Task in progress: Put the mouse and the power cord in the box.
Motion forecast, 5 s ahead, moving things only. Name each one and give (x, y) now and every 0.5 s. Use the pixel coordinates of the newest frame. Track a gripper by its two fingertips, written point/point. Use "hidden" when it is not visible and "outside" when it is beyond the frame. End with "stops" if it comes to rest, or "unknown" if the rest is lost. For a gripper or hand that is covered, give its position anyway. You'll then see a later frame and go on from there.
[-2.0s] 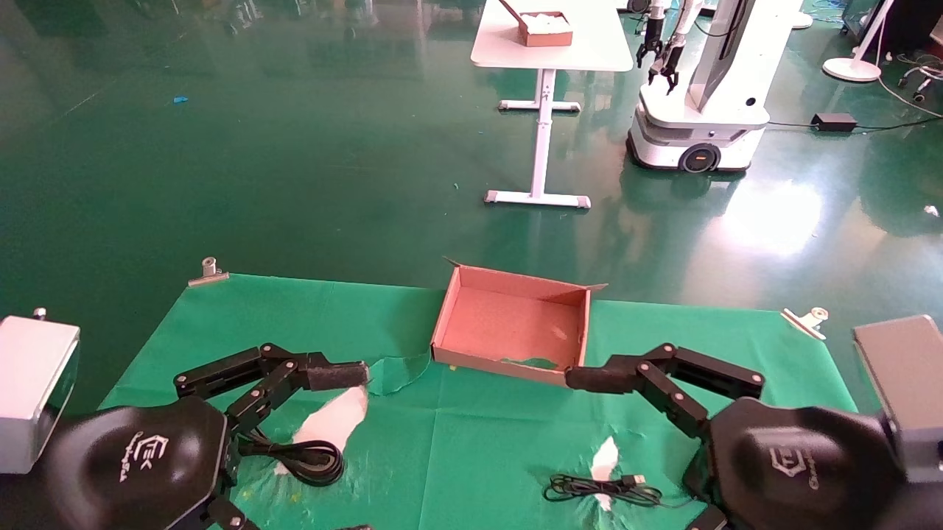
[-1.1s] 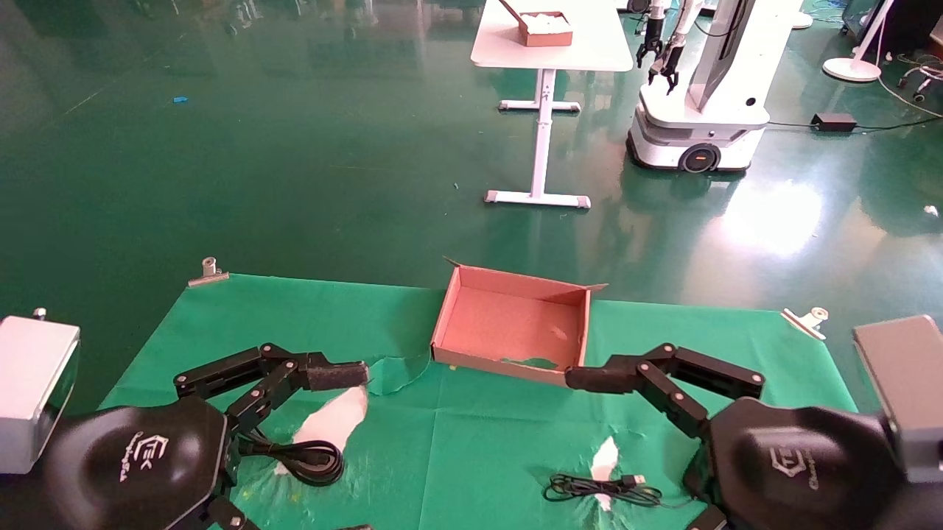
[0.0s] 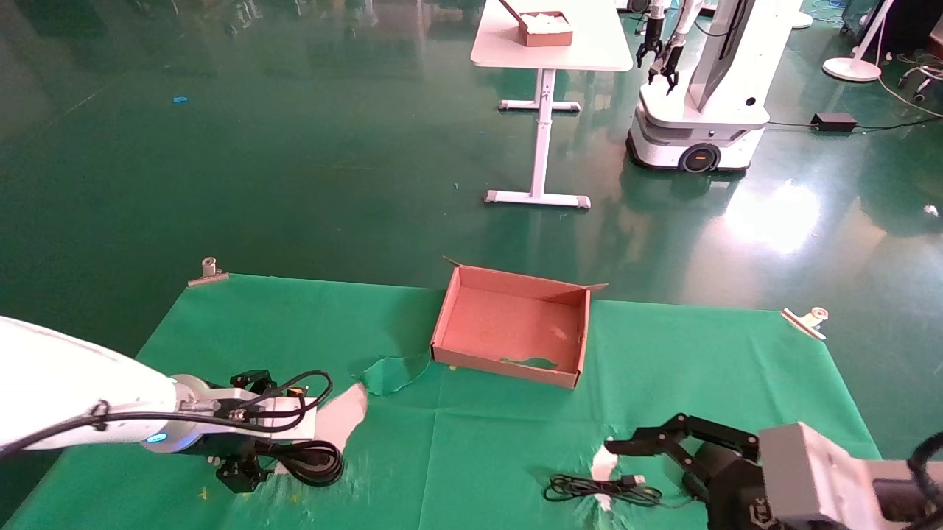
coiled black power cord: (296, 458) (296, 458) (296, 458) (296, 458) (298, 455) (302, 442) (305, 439) (394, 358) (505, 284) (514, 343) (507, 343)
black wired mouse: (715, 470) (715, 470) (715, 470) (715, 470) (715, 470) (715, 470) (715, 470) (714, 435) (700, 386) (734, 315) (688, 328)
robot's left gripper: (274, 472)/(284, 413) (283, 474)/(292, 416) (285, 473)/(294, 416) (285, 473)/(294, 416) (287, 470)/(294, 419) (291, 461)/(295, 429) (293, 452)/(295, 439) (326, 397)/(327, 388) (467, 303)/(468, 296) (495, 325)/(497, 320) (494, 330)/(499, 319)
robot's right gripper: outside/(616, 447) outside/(629, 460) (616, 512)/(620, 446) (601, 484)/(607, 425) (601, 482)/(606, 426) (598, 474)/(603, 433) (597, 461)/(599, 446) (614, 401)/(615, 396) (682, 289)/(684, 285) (731, 243)/(733, 239) (711, 223)/(713, 219)

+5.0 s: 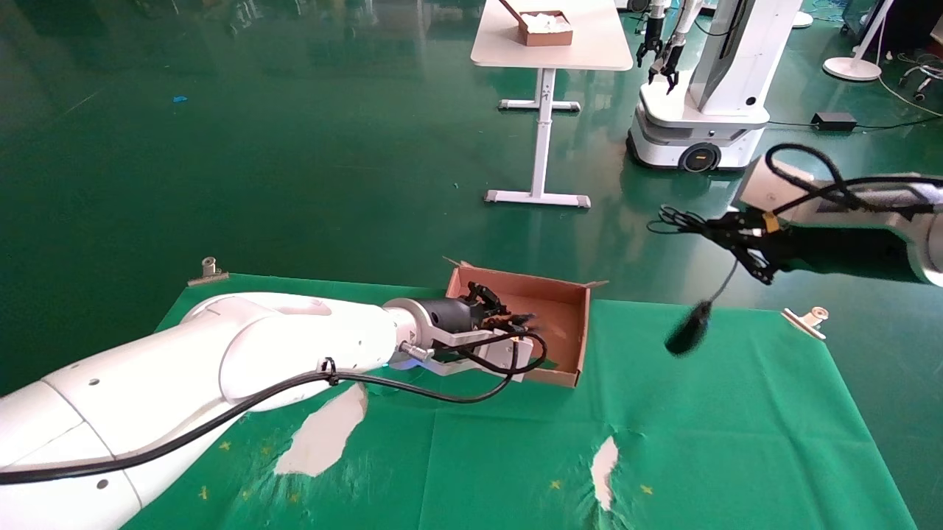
coiled black power cord: (507, 343) (523, 358) (529, 364) stops
black wired mouse: (688, 328) (666, 329) (578, 299) (504, 301) (490, 314) stops
robot's left gripper: (494, 330)/(499, 319) (477, 329)/(487, 301) (387, 341)/(397, 297) (370, 355)/(382, 305) (367, 356)/(379, 306) (368, 356)/(380, 306) (368, 356)/(380, 306) (377, 401)/(381, 348) (411, 473)/(403, 414) (439, 498)/(423, 429) (414, 501)/(402, 406)
robot's right gripper: (711, 223)/(713, 219) (672, 209)/(674, 204) (563, 190)/(564, 186) (494, 237)/(495, 233) (509, 265)/(510, 260) (505, 279)/(509, 263) (501, 318)/(518, 281) (508, 349)/(534, 294) (531, 398)/(556, 320) (571, 497)/(580, 374) (575, 507)/(583, 380)

